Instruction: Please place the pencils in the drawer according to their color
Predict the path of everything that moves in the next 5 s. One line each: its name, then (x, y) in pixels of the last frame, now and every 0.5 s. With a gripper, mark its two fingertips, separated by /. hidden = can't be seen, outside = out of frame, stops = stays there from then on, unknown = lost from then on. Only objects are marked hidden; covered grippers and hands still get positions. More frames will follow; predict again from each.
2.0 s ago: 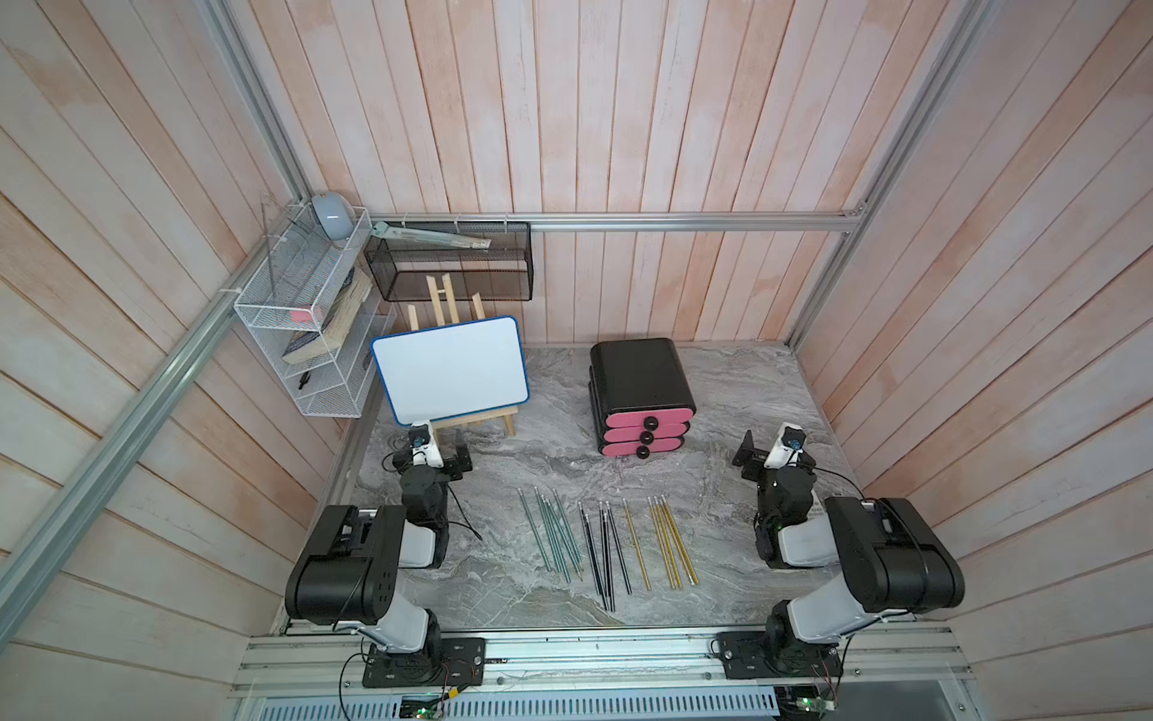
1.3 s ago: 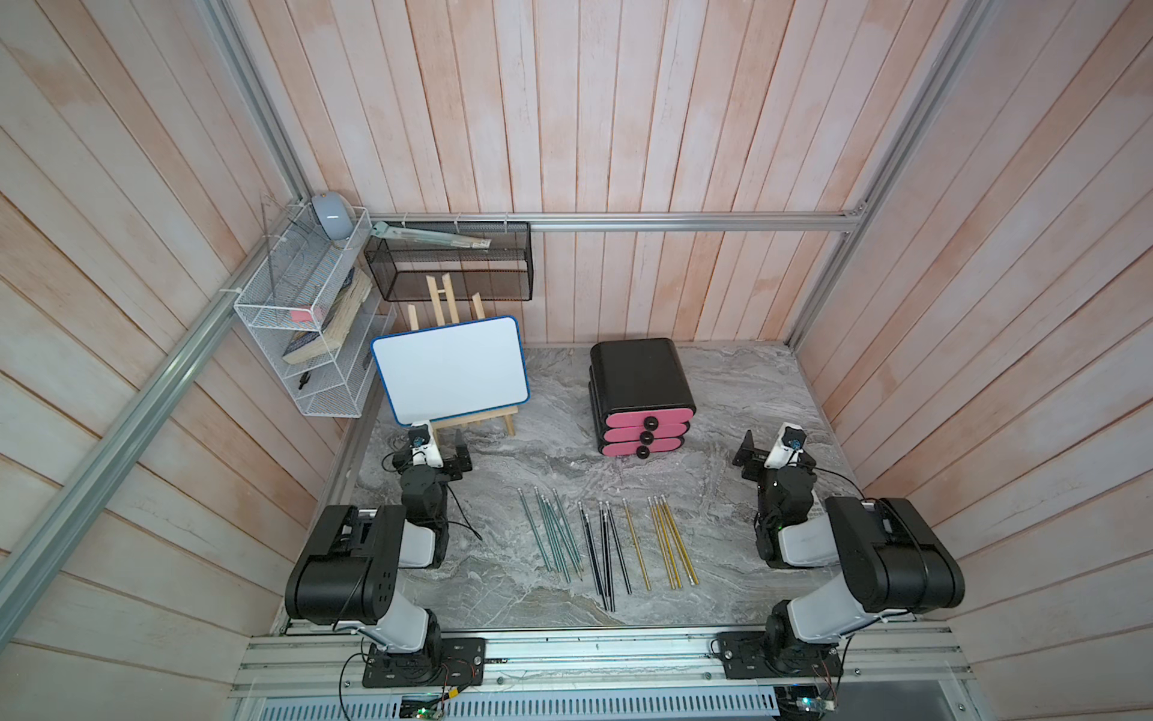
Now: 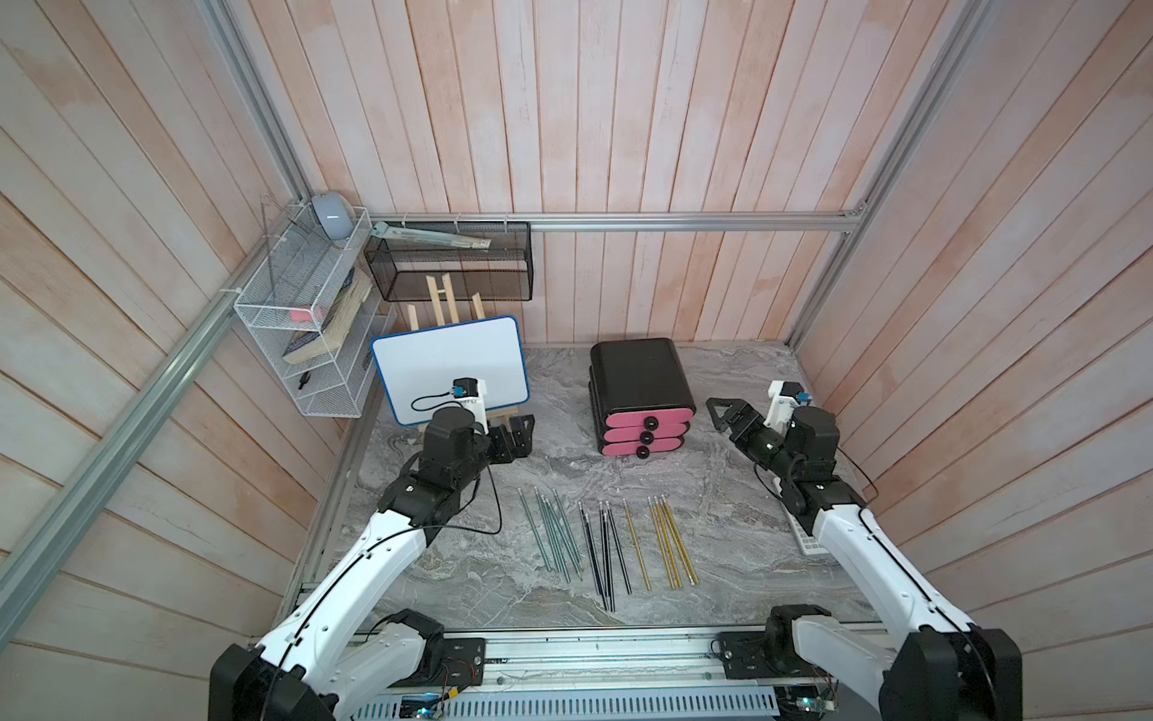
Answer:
pink drawer with black knob: (643, 391) (643, 391) (632, 379) (635, 379) (636, 379) (636, 379) (638, 386) (645, 402) (648, 412) (651, 421) (654, 431)
robot's left gripper: (490, 424)/(533, 419) (528, 420)/(569, 409) (537, 416)/(576, 405) (553, 372)/(593, 362) (555, 378)/(596, 369) stops
robot's right gripper: (709, 401)/(730, 421) (671, 399)/(688, 421) (651, 378)/(669, 399) (653, 408)/(664, 428) (648, 407)/(653, 423) (643, 404)/(647, 415) (645, 409)/(647, 417) (656, 431)/(658, 440) (661, 446)/(664, 454) (662, 455)/(665, 463) (661, 462)/(671, 480)

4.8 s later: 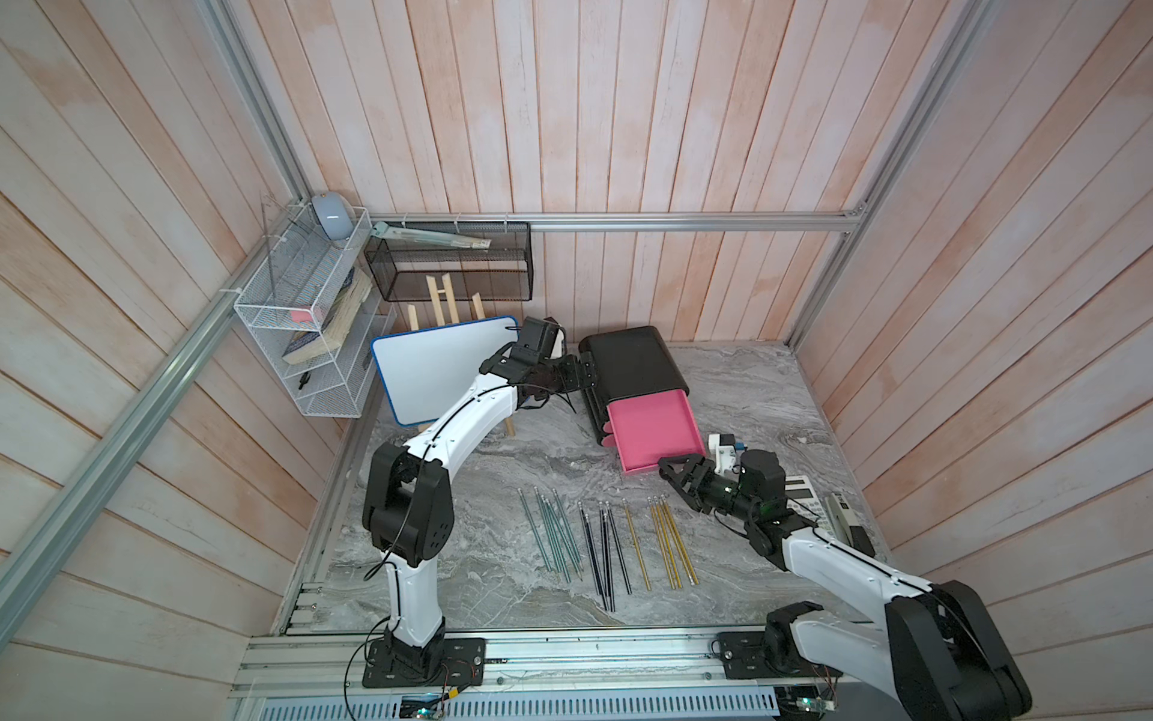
robot's left gripper: (561, 383)/(600, 373) (560, 388)/(598, 377) (558, 394)/(596, 383) (550, 424)/(589, 415) (558, 466)/(601, 462) (567, 471)/(610, 465) stops
robot's right gripper: (660, 461)/(668, 477) (661, 457)/(672, 477) (663, 453)/(676, 475) (670, 469)/(688, 488) (679, 514)/(704, 526) (681, 524)/(701, 529) (677, 528)/(694, 531) (676, 527)/(690, 529) (673, 529)/(685, 530) (679, 529)/(682, 529) (684, 526)/(687, 526)

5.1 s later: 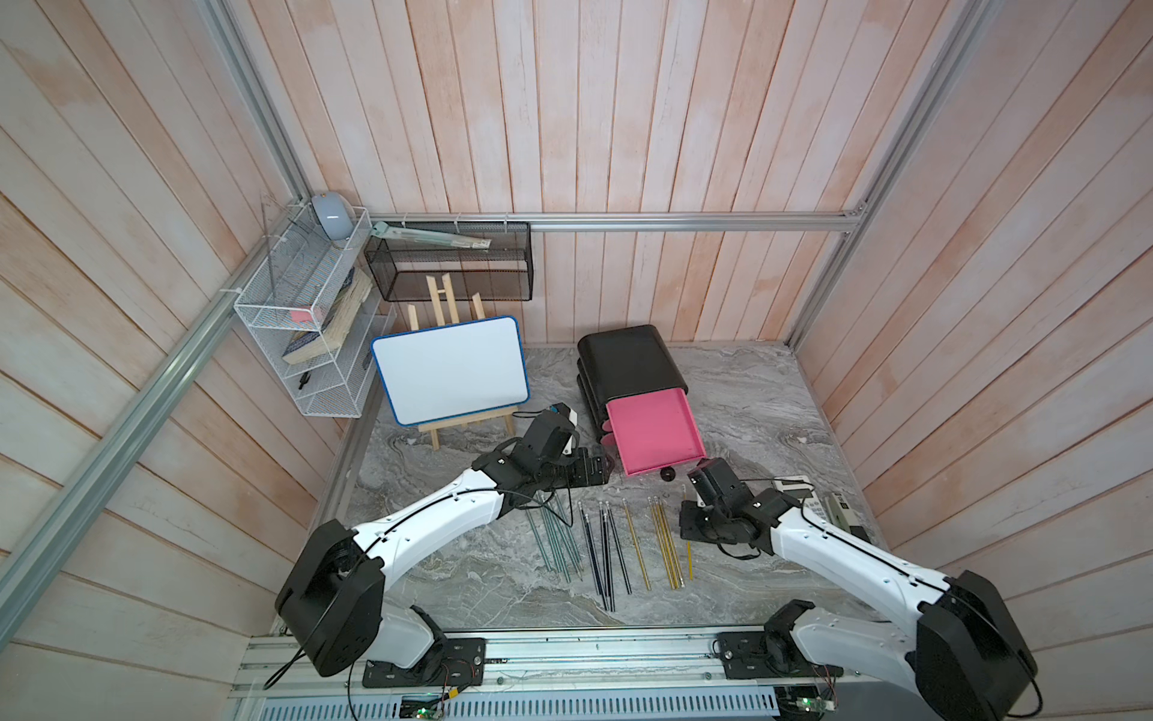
yellow pencil: (686, 535) (694, 535) (682, 510) (673, 455) (660, 437) stops
robot's left gripper: (572, 470)/(614, 464) (585, 448)/(627, 442) (590, 433)/(632, 425) (581, 427)/(622, 418) (583, 428)/(624, 419) (585, 430)/(626, 421) (585, 433)/(626, 424) (577, 445)/(619, 437) (568, 470)/(611, 465) (565, 482)/(607, 475) (562, 484)/(603, 475)
robot's right gripper: (686, 524)/(688, 525) (691, 527)/(694, 528) (685, 506)/(688, 507) (672, 447)/(674, 449) (662, 427)/(664, 429) (654, 426)/(655, 428) (649, 413)/(657, 424) (657, 419)/(667, 428) (652, 505)/(666, 510) (640, 547)/(655, 548) (629, 547)/(642, 546)

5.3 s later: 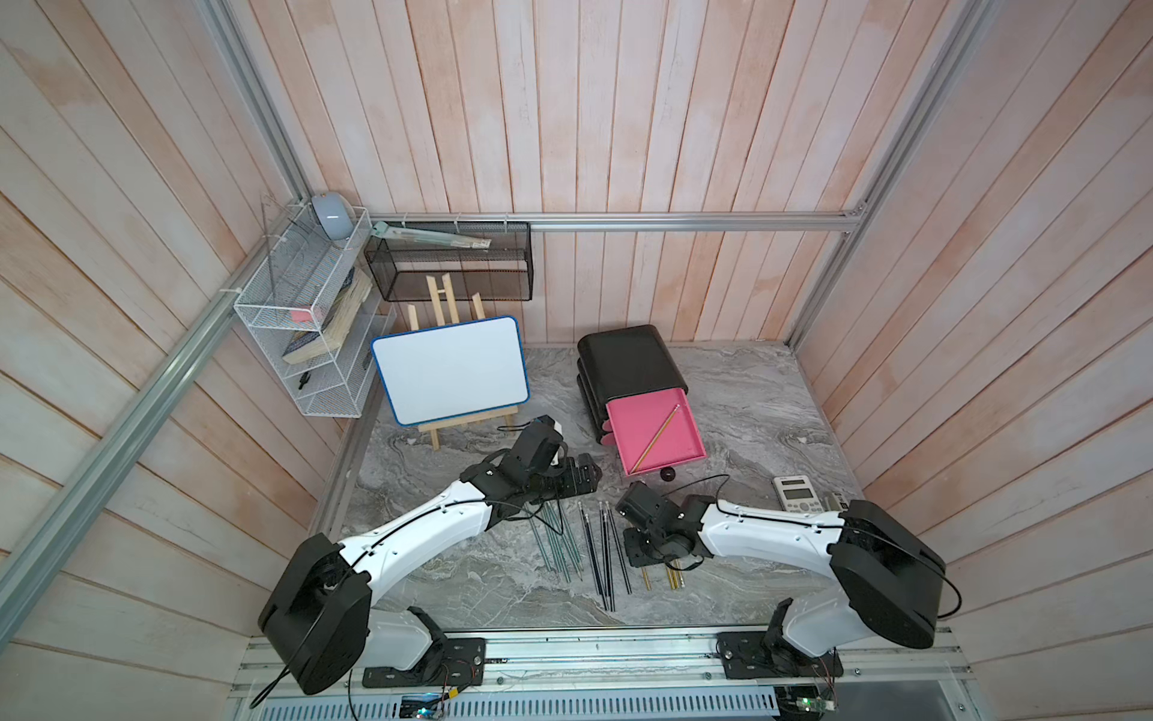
yellow pencil: (638, 546) (638, 546) (636, 546) (621, 536) (609, 499) (625, 451) (652, 433) stops
robot's left gripper: (560, 483)/(600, 473) (559, 482)/(599, 472) (558, 481)/(599, 470) (558, 473)/(598, 462) (540, 445)/(579, 429) (545, 433)/(585, 419) (569, 435)/(610, 426) (572, 438)/(614, 430) (574, 440)/(616, 431) (574, 440)/(616, 432) (574, 465)/(616, 459)
robot's right gripper: (632, 552)/(643, 550) (633, 549)/(638, 548) (634, 550)/(638, 549) (626, 546)/(630, 545) (597, 511)/(600, 510) (626, 440)/(628, 442) (650, 437)/(652, 439) (651, 434)/(653, 436) (647, 423)/(652, 431) (653, 419)/(659, 427) (657, 494)/(668, 500)

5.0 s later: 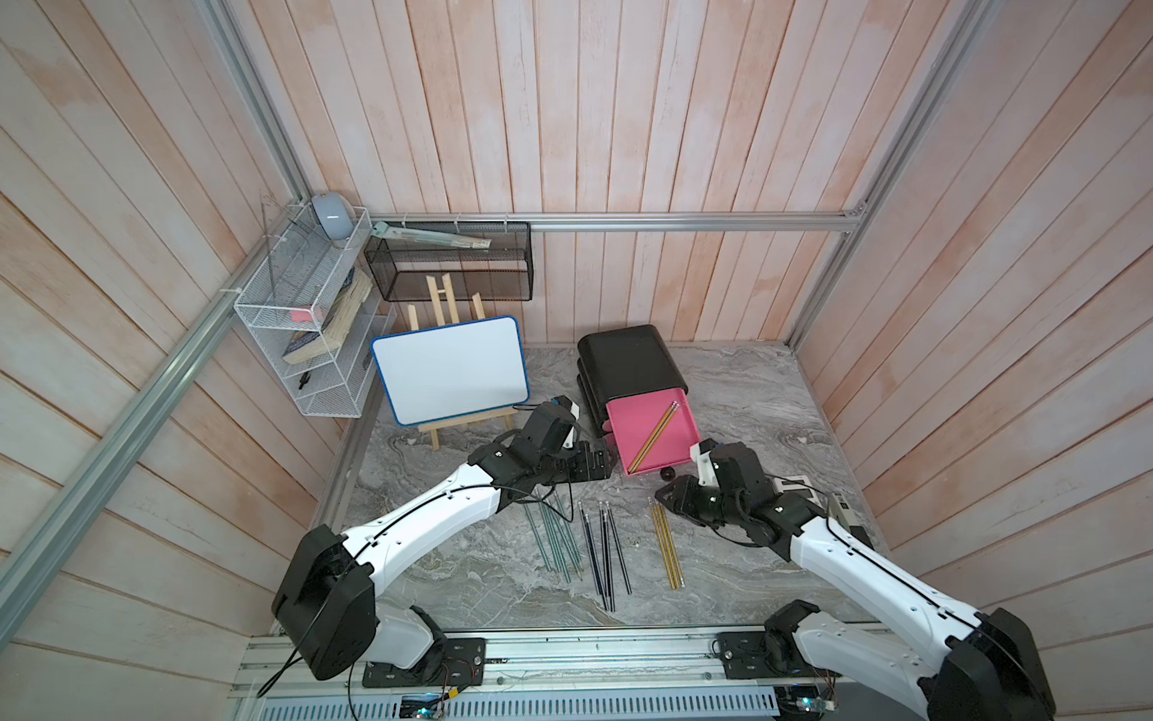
yellow pencil: (663, 546) (663, 546) (658, 546) (652, 546) (648, 546) (643, 548) (638, 551) (620, 536) (611, 496) (636, 448) (654, 434)
robot's left gripper: (574, 465)/(616, 459) (571, 475)/(613, 467) (571, 474)/(612, 465) (571, 474)/(612, 465) (571, 473)/(613, 465) (571, 473)/(613, 465) (572, 472)/(613, 463) (559, 459)/(600, 447) (555, 447)/(595, 433) (560, 437)/(601, 424) (574, 440)/(615, 430)
robot's right gripper: (657, 493)/(668, 499) (649, 541)/(664, 544) (651, 547)/(665, 548) (646, 544)/(659, 544) (642, 544)/(651, 543) (644, 543)/(648, 543) (636, 552)/(639, 552) (616, 540)/(619, 539) (601, 497)/(604, 497) (638, 441)/(640, 443) (654, 432)/(656, 434)

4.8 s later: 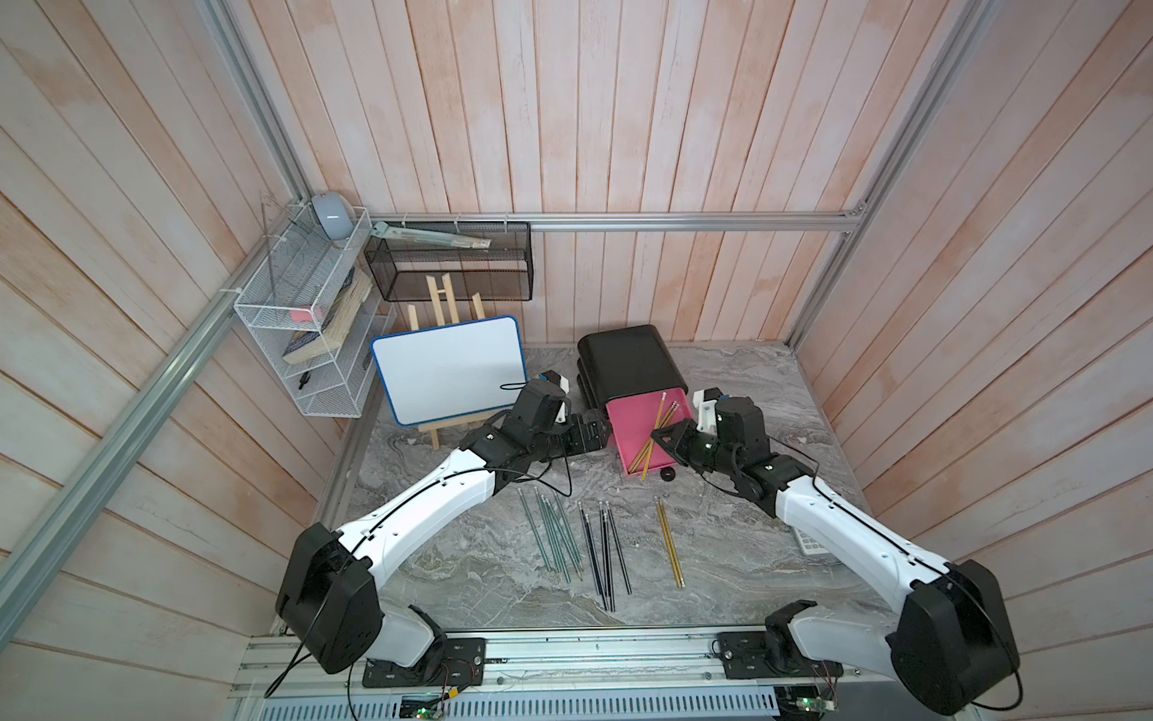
robot's left gripper: (570, 438)/(611, 428) (577, 441)/(618, 432) (578, 442)/(619, 433) (577, 447)/(619, 439) (572, 472)/(614, 465) stops
robot's right gripper: (653, 434)/(655, 435) (652, 431)/(654, 434) (647, 420)/(654, 429) (658, 416)/(667, 426) (664, 497)/(678, 504) (657, 541)/(674, 545) (655, 543)/(672, 547) (652, 542)/(669, 544) (651, 543)/(665, 542) (652, 540)/(656, 540) (649, 546)/(652, 546)

